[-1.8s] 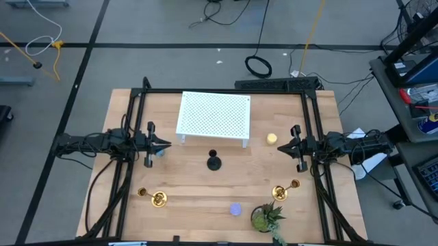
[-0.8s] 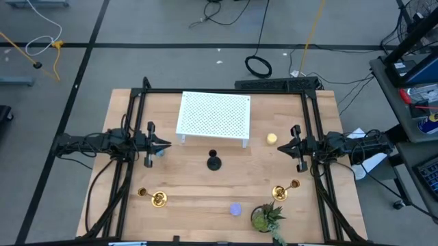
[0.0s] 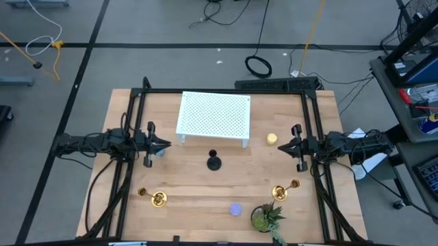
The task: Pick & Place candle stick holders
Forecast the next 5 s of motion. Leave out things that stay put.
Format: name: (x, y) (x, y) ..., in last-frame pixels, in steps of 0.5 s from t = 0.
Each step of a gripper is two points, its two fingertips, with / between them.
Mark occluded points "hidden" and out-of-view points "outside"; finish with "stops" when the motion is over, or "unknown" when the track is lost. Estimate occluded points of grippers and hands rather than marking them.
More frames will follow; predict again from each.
robot's left gripper: (171, 143)/(171, 145) (171, 145)/(171, 147) (172, 136)/(172, 144) (166, 129)/(168, 135) (170, 133)/(171, 138) (172, 139)/(173, 144) (168, 139)/(170, 143) (163, 145)/(166, 149) (162, 147)/(165, 150) (161, 148)/(163, 151) (160, 152)/(162, 154)
robot's right gripper: (279, 148)/(279, 148) (288, 141)/(288, 141) (286, 132)/(286, 132) (274, 134)/(275, 129) (263, 145)/(263, 139) (260, 146)/(260, 140) (259, 147)/(260, 140) stops

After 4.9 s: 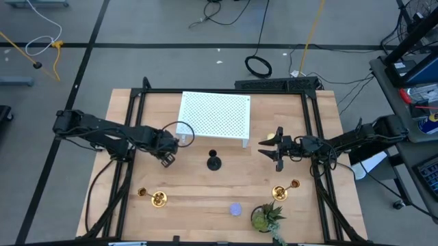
robot's left gripper: (161, 152)/(161, 153) (161, 150)/(162, 152) (160, 155)/(160, 155) (155, 152)/(155, 153) (152, 153)/(155, 158) (153, 156)/(154, 159) (154, 157)/(154, 157) (156, 155)/(156, 155) (169, 143)/(169, 143) (186, 112)/(186, 112) (190, 105)/(190, 105)

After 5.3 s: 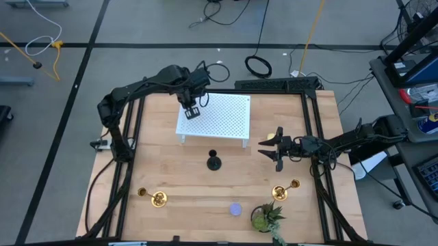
yellow candle: (272, 139) (272, 139) (272, 139) (272, 139) (272, 139) (272, 139) (272, 139) (272, 139) (271, 138) (266, 133) (252, 121)
robot's left gripper: (189, 104)/(190, 105) (192, 98)/(194, 101) (189, 101)/(191, 105) (180, 133)/(180, 137) (186, 147)/(186, 151) (186, 146)/(186, 150) (186, 147)/(186, 151) (186, 147)/(186, 151) (186, 146)/(186, 150) (181, 143)/(181, 147) (180, 143)/(180, 147)
robot's right gripper: (258, 150)/(258, 144) (258, 150)/(258, 144) (258, 151)/(258, 144) (258, 152)/(258, 146) (260, 140)/(262, 135) (270, 141)/(272, 138) (271, 142)/(271, 141) (271, 143)/(272, 140) (272, 141)/(272, 141) (266, 138)/(266, 138) (251, 127)/(251, 127)

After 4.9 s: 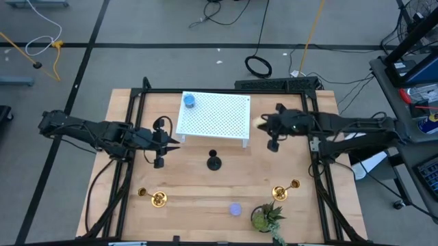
yellow candle: (259, 123) (227, 115) (218, 108) (218, 104) (219, 100) stops
robot's right gripper: (257, 127)/(258, 127) (227, 122)/(227, 122) (217, 112)/(217, 112) (218, 105)/(218, 105) (219, 103)/(219, 103) (219, 103)/(219, 102) (219, 105)/(219, 101) (216, 117)/(216, 111) (226, 175)/(224, 168) (236, 197)/(234, 191) (236, 205)/(233, 199)

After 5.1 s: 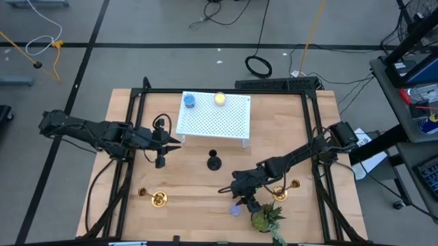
purple candle: (235, 209) (235, 209) (237, 207) (240, 197) (243, 147) (243, 111) (243, 102) stops
robot's left gripper: (181, 142)/(181, 147) (181, 143)/(181, 147) (181, 143)/(181, 147) (181, 143)/(181, 147) (181, 141)/(181, 145) (181, 138)/(182, 142) (181, 138)/(182, 142) (181, 138)/(182, 142) (181, 139)/(182, 143) (189, 149)/(189, 153) (204, 159)/(205, 163)
robot's right gripper: (236, 205)/(233, 199) (234, 206)/(232, 201) (234, 202)/(234, 201) (236, 191)/(236, 191) (241, 143)/(241, 143) (246, 97)/(246, 97) (242, 97)/(242, 97) (241, 98)/(242, 95) (241, 102)/(243, 96) (242, 128)/(243, 122) (240, 149)/(239, 143)

